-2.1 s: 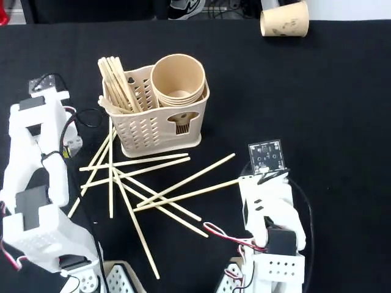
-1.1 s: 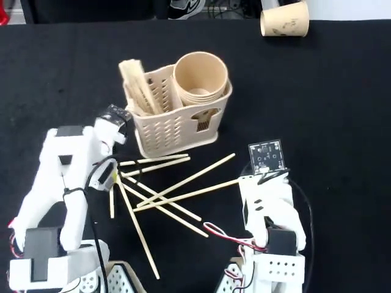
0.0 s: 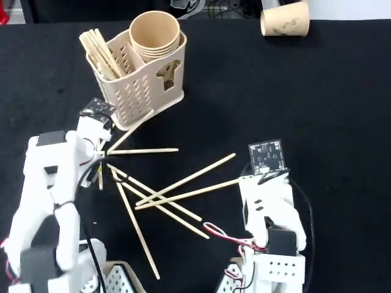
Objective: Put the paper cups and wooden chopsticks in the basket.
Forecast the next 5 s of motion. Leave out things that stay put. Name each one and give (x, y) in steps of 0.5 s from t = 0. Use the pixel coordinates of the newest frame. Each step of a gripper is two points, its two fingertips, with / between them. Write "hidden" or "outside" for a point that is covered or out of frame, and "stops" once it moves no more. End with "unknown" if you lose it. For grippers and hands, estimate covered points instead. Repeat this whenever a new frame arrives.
wooden chopstick: (114, 147) (111, 151) (87, 126) (50, 107) (3, 96) (61, 39) (79, 38) (97, 36) (109, 45) (112, 59) (114, 57)
wooden chopstick: (100, 142) (100, 153) (101, 153) (122, 145) (126, 143) stops
wooden chopstick: (106, 136) (96, 131) (97, 128) (97, 128) (97, 128) hidden hidden hidden hidden hidden (97, 128)
left gripper: (100, 165)/(95, 165) (97, 177)/(92, 176) (71, 160)/(66, 159) (53, 157)/(48, 157) (27, 110)/(20, 116) (82, 59)/(73, 62) (95, 52)/(86, 55) (108, 46)/(99, 47) (117, 43)/(105, 45) (97, 56)/(82, 61) (58, 96)/(42, 104)

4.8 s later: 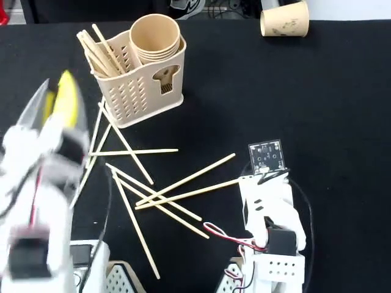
wooden chopstick: (186, 180) (186, 180) (186, 180) (186, 180) (186, 180) (188, 158) (191, 121) (194, 84) (170, 56) (129, 34) (126, 42)
left gripper: (66, 71)/(49, 79) (47, 134)/(32, 143) (62, 171)/(49, 177) (71, 188)/(58, 193) (72, 189)/(60, 194) stops
right gripper: (249, 166)/(257, 165) (252, 157)/(259, 157) (239, 146)/(249, 145) (228, 150)/(240, 155) (226, 155)/(234, 162) (224, 129)/(230, 133) (220, 85)/(225, 88) (215, 41)/(221, 43) (181, 17)/(187, 18) (127, 7)/(134, 6) (114, 12)/(130, 9)

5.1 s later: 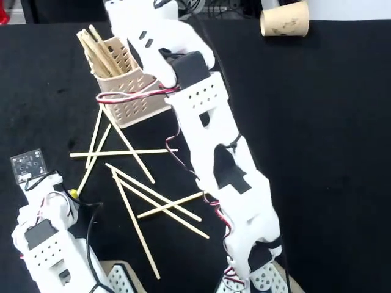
wooden chopstick: (124, 153) (124, 153) (124, 153) (124, 153) (124, 152) (124, 152) (123, 151) (123, 151) (123, 151) (123, 151) (124, 168)
wooden chopstick: (127, 142) (127, 142) (127, 142) (127, 142) (127, 142) (127, 142) (127, 141) (126, 141) (126, 141) (126, 140) (136, 133)
wooden chopstick: (89, 169) (89, 169) (89, 169) (89, 169) (89, 169) (88, 167) (87, 165) (86, 164) (86, 164) (84, 166) (69, 152)
wooden chopstick: (191, 197) (191, 197) (191, 197) (191, 197) (191, 198) (193, 205) (195, 211) (197, 202) (196, 198) (193, 195) (186, 173)
left gripper: (73, 190)/(60, 195) (105, 169)/(86, 183) (115, 170)/(88, 192) (117, 170)/(89, 193) (115, 168)/(89, 191) (109, 165)/(89, 183) (103, 162)/(89, 176) (95, 160)/(81, 172) (95, 179)/(75, 182) (87, 172)/(78, 171) (70, 162)/(63, 161)
right gripper: (114, 13)/(132, 10) (136, 33)/(158, 26) (209, 74)/(230, 77) (237, 144)/(254, 155) (232, 171)/(246, 184) (232, 177)/(243, 187) (232, 184)/(239, 190) (232, 166)/(237, 171) (231, 161)/(236, 165) (227, 156)/(232, 161) (214, 123)/(219, 126)

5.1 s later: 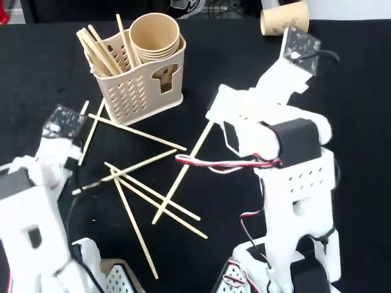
stack of paper cups: (155, 45) (155, 45) (155, 45) (155, 45) (157, 46) (161, 45) (164, 47) (160, 43) (159, 43) (160, 42) (163, 41)
bundle of wooden chopsticks: (106, 62) (106, 62) (106, 62) (106, 62) (108, 63) (112, 64) (116, 66) (111, 62) (111, 62) (112, 61) (115, 61)
wooden chopstick: (111, 59) (111, 59) (111, 59) (111, 59) (113, 60) (117, 60) (125, 60) (119, 58) (118, 57) (120, 57) (123, 57)
wooden chopstick: (67, 150) (29, 137) (24, 92) (54, 33) (62, 34) (81, 42) (90, 91) (89, 98) (99, 96) (106, 94) (108, 94)
wooden chopstick: (128, 52) (128, 52) (128, 52) (128, 52) (130, 53) (134, 51) (137, 55) (135, 52) (134, 51) (136, 51) (139, 51)
wooden chopstick: (185, 169) (186, 102) (171, 45) (147, 13) (137, 20) (134, 40) (148, 73) (147, 65) (147, 63) (149, 63) (152, 62)
left gripper: (66, 160)/(60, 159) (33, 144)/(26, 146) (32, 93)/(25, 97) (62, 31)/(54, 35) (67, 29)/(59, 34) (89, 48)/(81, 49) (104, 59)/(82, 65) (61, 72)/(40, 79) (70, 90)/(53, 98) (86, 104)/(73, 113) (97, 115)/(86, 125)
right gripper: (211, 116)/(217, 119) (200, 48)/(208, 49) (179, 5)/(188, 5) (156, 0)/(164, 0) (145, 0)/(153, 0) (144, 2)/(154, 1) (137, 6)/(171, 0) (141, 1)/(176, 0) (210, 0)/(246, 0) (250, 28)/(284, 28) (260, 76)/(289, 76)

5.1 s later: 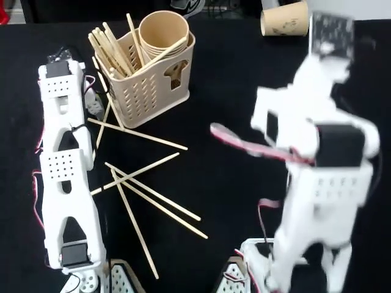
wooden chopstick: (127, 177) (120, 195) (114, 213) (108, 227) stops
wooden chopstick: (137, 134) (114, 149) (90, 164) (71, 167) (72, 122) (74, 77) (75, 38) (76, 21) (95, 22) (108, 45) (114, 59)
wooden chopstick: (153, 192) (153, 192) (153, 192) (152, 192) (150, 192) (147, 193) (151, 181) (181, 116) (213, 64) (197, 37) (164, 21)
wooden chopstick: (160, 206) (160, 206) (160, 206) (160, 206) (158, 204) (156, 203) (160, 189) (183, 127) (210, 75) (195, 41) (164, 25)
left gripper: (99, 117)/(89, 127) (83, 118)/(74, 125) (67, 118)/(60, 123) (53, 111)/(47, 113) (49, 71)/(41, 73) (45, 32)/(36, 32) (41, 0)/(31, 0) (38, 0)/(28, 0) (65, 0)/(55, 0) (81, 10)/(73, 10) (92, 30)/(76, 33)
right gripper: (261, 85)/(290, 85) (226, 130)/(250, 125) (190, 175)/(209, 165) (161, 210)/(176, 196) (157, 207)/(168, 196) (153, 205)/(161, 195) (156, 191)/(161, 183) (183, 135)/(193, 129) (193, 83)/(208, 78) (179, 45)/(197, 41) (156, 22)/(171, 19)

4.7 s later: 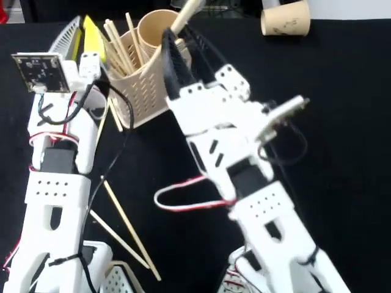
wooden chopstick: (101, 129) (101, 129) (101, 129) (101, 129) (101, 129) (101, 129) (101, 130) (100, 134) (100, 138) stops
wooden chopstick: (177, 26) (155, 19) (144, 26) (148, 46) (155, 62) stops
wooden chopstick: (176, 29) (156, 23) (145, 31) (138, 57) (134, 79) stops
left gripper: (87, 16)/(79, 16) (96, 39)/(74, 44) (62, 68)/(41, 76) (48, 97)/(28, 107) (63, 128)/(43, 142) (92, 151)/(68, 168) (109, 154)/(82, 170) (86, 163)/(63, 175) (63, 171)/(43, 179) (42, 180)/(27, 185) (34, 188)/(19, 191)
right gripper: (167, 29)/(185, 26) (149, 18)/(162, 15) (138, 32)/(149, 29) (130, 47)/(146, 39) (148, 56)/(173, 43) (195, 85)/(223, 74) (211, 140)/(238, 136) (177, 176)/(201, 167) (143, 211)/(163, 198) (117, 238)/(133, 223) (123, 231)/(132, 223)

